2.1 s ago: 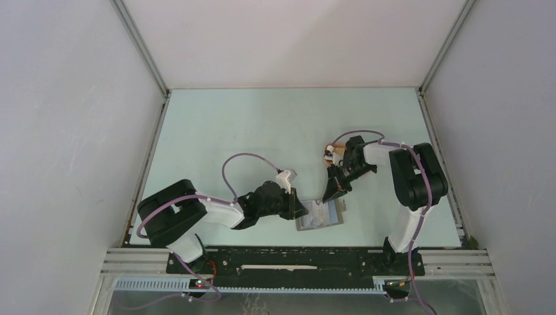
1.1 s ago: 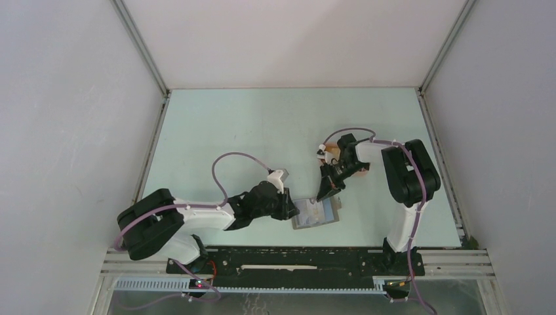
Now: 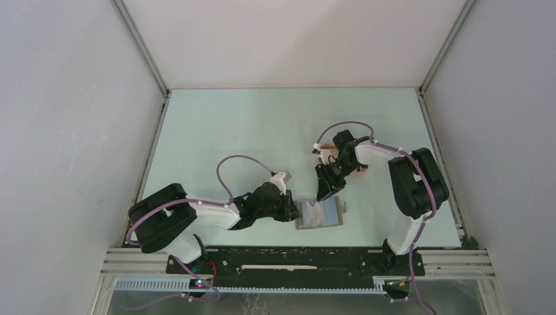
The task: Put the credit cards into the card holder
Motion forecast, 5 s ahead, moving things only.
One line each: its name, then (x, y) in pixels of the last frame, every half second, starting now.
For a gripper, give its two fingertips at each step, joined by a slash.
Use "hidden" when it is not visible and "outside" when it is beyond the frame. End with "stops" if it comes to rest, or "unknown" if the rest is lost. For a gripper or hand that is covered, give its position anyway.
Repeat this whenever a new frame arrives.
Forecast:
robot's left gripper: (299, 214)/(301, 214) (300, 215)/(301, 215) (302, 216)/(303, 217) (303, 217)/(304, 218) (303, 218)/(304, 218) (298, 213)/(301, 214) (298, 215)/(301, 216) (298, 213)/(302, 214) (287, 195)/(296, 200) (275, 173)/(292, 182) (266, 172)/(286, 181)
robot's right gripper: (317, 200)/(322, 198) (319, 205)/(323, 203) (321, 212)/(326, 209) (318, 214)/(323, 212) (317, 212)/(321, 210) (318, 211)/(323, 209) (318, 213)/(322, 210) (315, 214)/(320, 211) (324, 188)/(328, 183) (341, 138)/(357, 127) (334, 142)/(348, 143)

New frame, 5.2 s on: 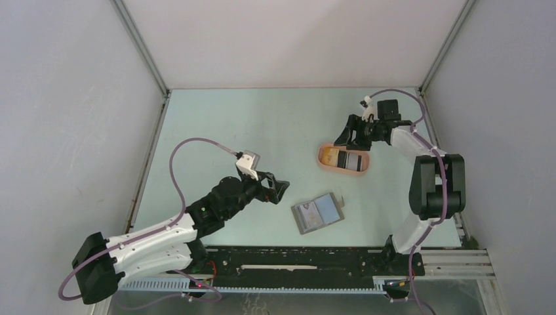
robot's right gripper: (336, 144)/(347, 147) (338, 150)/(348, 155) (335, 151)/(347, 158) (332, 151)/(340, 157) (329, 150)/(336, 157) (323, 151)/(331, 158) (329, 150)/(336, 157) (336, 148)/(341, 154) (340, 152)/(345, 156) (334, 154)/(344, 160) (328, 155)/(340, 160)

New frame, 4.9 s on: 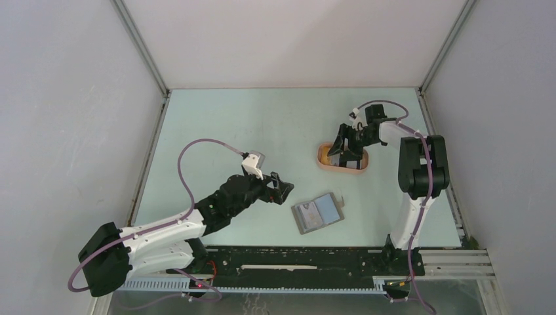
white card with black stripe: (349, 160) (349, 160) (349, 160) (349, 160) (349, 160) (349, 160) (349, 160) (349, 159) (349, 157) (346, 154) (340, 150)
robot's left gripper: (273, 178)/(292, 184) (273, 178)/(292, 184) (273, 177)/(292, 184) (273, 177)/(292, 184) (273, 178)/(292, 184) (273, 178)/(292, 184) (274, 178)/(293, 185) (274, 178)/(293, 185) (274, 178)/(293, 185) (275, 178)/(293, 184) (284, 174)/(298, 183)
robot's right gripper: (328, 155)/(340, 160) (332, 156)/(340, 160) (339, 154)/(345, 158) (345, 151)/(349, 156) (343, 152)/(350, 159) (328, 154)/(339, 159) (332, 156)/(340, 159) (340, 155)/(344, 158) (347, 157)/(347, 157) (350, 148)/(350, 148) (340, 148)/(340, 148)

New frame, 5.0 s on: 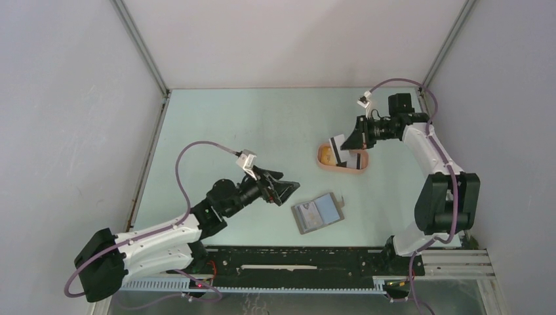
white card with black stripe: (341, 149) (326, 164) (318, 171) (315, 171) (312, 174) (307, 185) (306, 204) (310, 214) (313, 218) stops
robot's left gripper: (283, 174)/(298, 183) (284, 172)/(292, 185) (292, 175)/(298, 185) (304, 174)/(309, 179) (314, 173)/(314, 173) (306, 188)/(306, 188) (305, 204)/(305, 204) (309, 217)/(309, 217) stops
robot's right gripper: (341, 148)/(341, 148) (328, 163)/(328, 163) (321, 170)/(321, 170) (316, 169)/(316, 169) (315, 170)/(315, 170) (325, 173)/(326, 166) (333, 215)/(332, 205) (335, 216)/(332, 205) (336, 216)/(333, 208) (337, 218)/(335, 211) (337, 219)/(335, 213)

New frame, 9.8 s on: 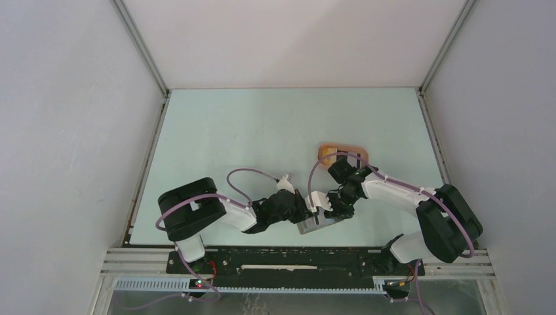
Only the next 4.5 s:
robot's right gripper: (335, 221)/(333, 216) (335, 221)/(333, 216) (335, 221)/(333, 216) (335, 223)/(332, 216) (326, 219)/(325, 217) (314, 228)/(314, 228) (313, 223)/(313, 223) (316, 221)/(316, 221) (320, 218)/(320, 218) (321, 219)/(321, 219)

